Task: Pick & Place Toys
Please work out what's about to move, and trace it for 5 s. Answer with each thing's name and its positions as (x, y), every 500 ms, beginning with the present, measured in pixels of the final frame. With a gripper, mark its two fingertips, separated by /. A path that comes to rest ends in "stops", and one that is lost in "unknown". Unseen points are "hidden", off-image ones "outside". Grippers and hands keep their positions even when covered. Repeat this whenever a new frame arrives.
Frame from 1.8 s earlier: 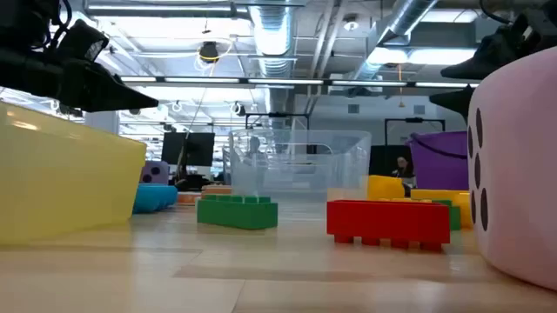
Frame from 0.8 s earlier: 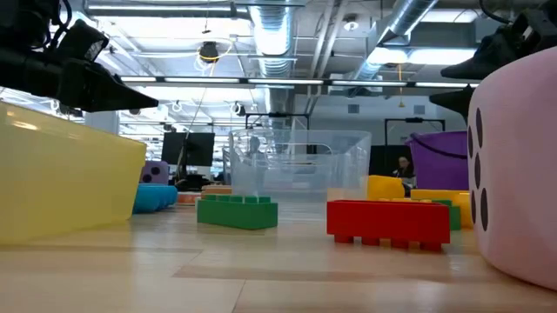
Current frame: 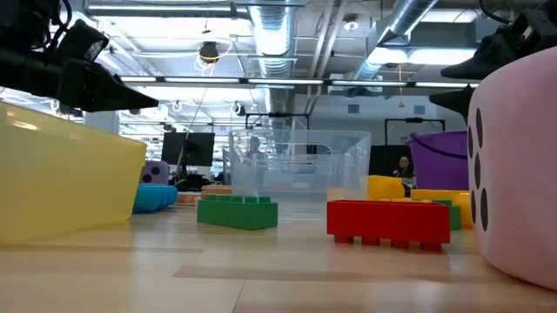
robot's left gripper: (158, 104)/(156, 105) (158, 104)/(156, 105) (160, 53)/(159, 41) (151, 15)/outside outside outside outside outside stops
robot's right gripper: (439, 77)/(428, 100) (438, 76)/(428, 99) (440, 22)/(428, 48) outside/(437, 22) outside/(426, 9) (444, 51)/(460, 60) (500, 103)/(528, 107) (518, 137)/(551, 138) (552, 169)/outside outside outside

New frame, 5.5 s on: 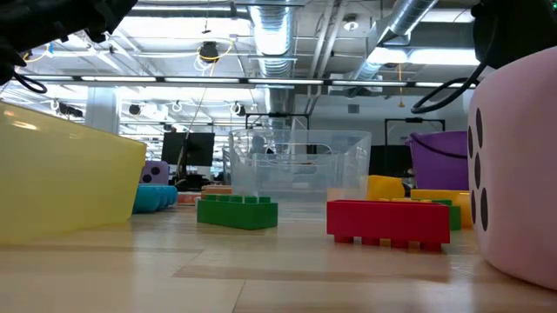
clear card case with pink-backed cards: hidden hidden hidden (466, 116) (392, 80) (327, 55) (301, 73) (300, 107) (298, 141) (298, 171) (304, 178)
robot's right gripper: outside outside (554, 154)/outside (484, 102)/(490, 102) (407, 68)/(410, 70) (347, 48)/(348, 51) (326, 72)/(325, 74) (324, 124)/(322, 125) (324, 150)/(323, 150) (316, 157)/(315, 157) (322, 163)/(321, 163)

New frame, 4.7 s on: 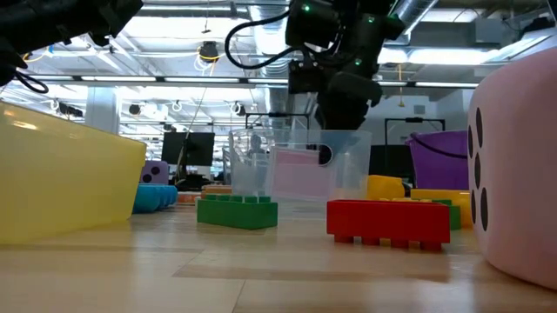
robot's right gripper: (321, 162)/(320, 162) (323, 163)/(321, 163) (314, 152)/(312, 153) (317, 123)/(321, 126) (344, 86)/(353, 93) (377, 89)/(403, 103) (384, 100)/(411, 108) (405, 158)/(435, 154) (403, 190)/(432, 186) (408, 210)/(436, 206) (413, 213)/(439, 212)

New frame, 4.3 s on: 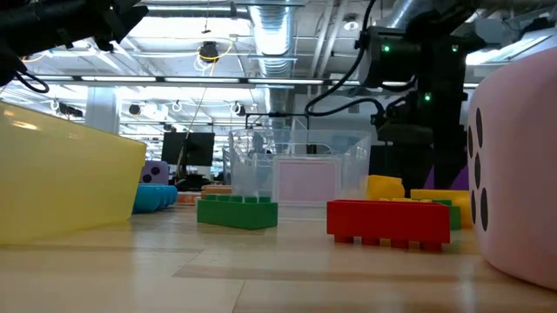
clear card case with red-and-white design: hidden hidden hidden (419, 183) (385, 110) (351, 55) (322, 37) (291, 35) (265, 33) stops
robot's left gripper: (149, 8)/outside (149, 8)/outside (149, 8)/outside (149, 8)/outside (158, 9)/outside (199, 9)/outside (236, 27)/(246, 6) (246, 37)/(258, 16) (240, 47)/(255, 27) (244, 42)/(252, 29) (247, 37)/(252, 27)
robot's right gripper: (407, 201)/(436, 196) (410, 213)/(438, 211) (416, 214)/(439, 212) (414, 187)/(437, 193) (380, 93)/(399, 122) (342, 35)/(350, 71) (320, 40)/(336, 59) (266, 45)/(289, 52) (252, 46)/(277, 50) (251, 45)/(276, 50) (251, 42)/(276, 47)

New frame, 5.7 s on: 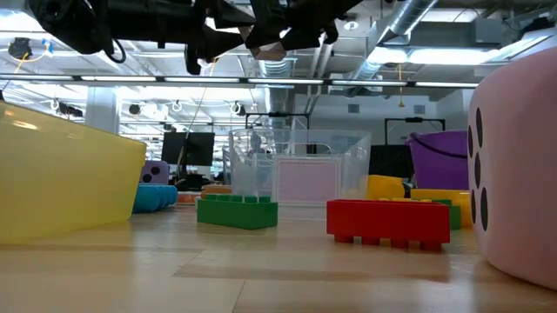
clear card case with red-and-white design: (263, 30) (262, 31) (262, 37) (268, 50) (287, 45) (305, 26) (306, 71) (298, 122) (298, 146) (297, 159) (296, 163)
robot's left gripper: (247, 39)/(253, 25) (248, 35)/(251, 29) (248, 41)/(251, 37) (259, 44)/(261, 39) (274, 40)/(275, 35) (298, 13)/(299, 7) (300, 70)/(300, 64) (297, 117)/(296, 113) (298, 140)/(297, 137) (296, 145)/(295, 142) (293, 154)/(292, 152)
robot's right gripper: (249, 41)/(274, 46) (247, 41)/(272, 45) (250, 25)/(279, 32) (308, 34)/(332, 44) (388, 23)/(406, 43) outside/(435, 26) outside/(449, 27) outside/(449, 27) stops

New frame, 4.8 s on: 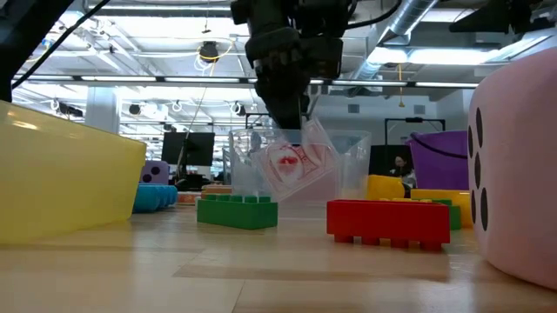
clear card case with red-and-white design: (296, 160) (296, 167) (304, 176) (309, 181) stops
robot's left gripper: (296, 147)/(295, 145) (297, 154)/(295, 151) (299, 152)/(298, 149) (302, 145)/(300, 138) (305, 91)/(303, 80) (269, 68)/(269, 57) (249, 76)/(266, 68) (216, 119)/(242, 114) (201, 165)/(231, 165) (195, 196)/(228, 192) (194, 208)/(226, 208)

